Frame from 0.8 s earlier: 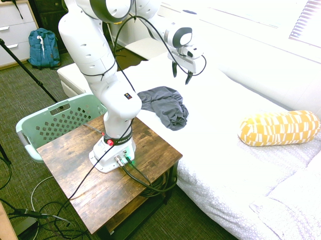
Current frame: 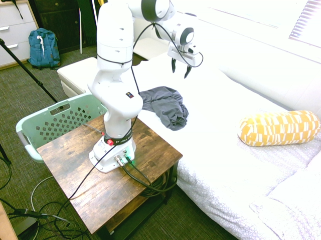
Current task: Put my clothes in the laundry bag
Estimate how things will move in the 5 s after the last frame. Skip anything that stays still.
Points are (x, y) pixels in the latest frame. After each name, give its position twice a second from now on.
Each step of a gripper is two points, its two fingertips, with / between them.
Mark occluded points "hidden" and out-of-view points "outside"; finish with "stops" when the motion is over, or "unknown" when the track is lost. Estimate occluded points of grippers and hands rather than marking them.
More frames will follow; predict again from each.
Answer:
gray garment: (164, 106) (164, 106) (164, 106) (164, 107) (164, 107) (165, 107) (165, 107) (163, 104) (144, 97) (96, 103) (86, 109)
robot gripper: (174, 73)/(185, 78) (168, 94)/(179, 97) (162, 111)/(175, 113) (166, 112)/(176, 113) (169, 112)/(176, 113) (171, 113)/(175, 113) (172, 111)/(175, 111) (168, 96)/(172, 97) (138, 79)/(141, 79) (93, 82)/(97, 82) (81, 89)/(85, 88)

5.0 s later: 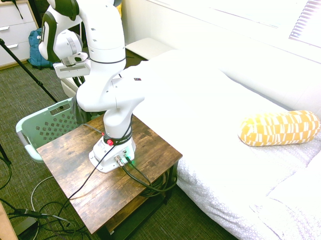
gray garment: (86, 109) (94, 122) hidden hidden hidden hidden hidden hidden hidden hidden hidden
robot gripper: (81, 89)/(85, 88) (79, 91)/(92, 88) (87, 85)/(101, 83) (97, 81)/(112, 80) (110, 90)/(123, 90) (114, 98)/(126, 98) (118, 100)/(125, 100) (120, 100)/(123, 100) (114, 100)/(117, 100) (99, 102)/(103, 102) (88, 103)/(94, 102)

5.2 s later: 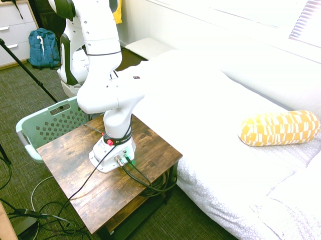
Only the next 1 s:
robot gripper: (86, 103)/(98, 101) (106, 92)/(120, 91) (156, 91)/(168, 94)

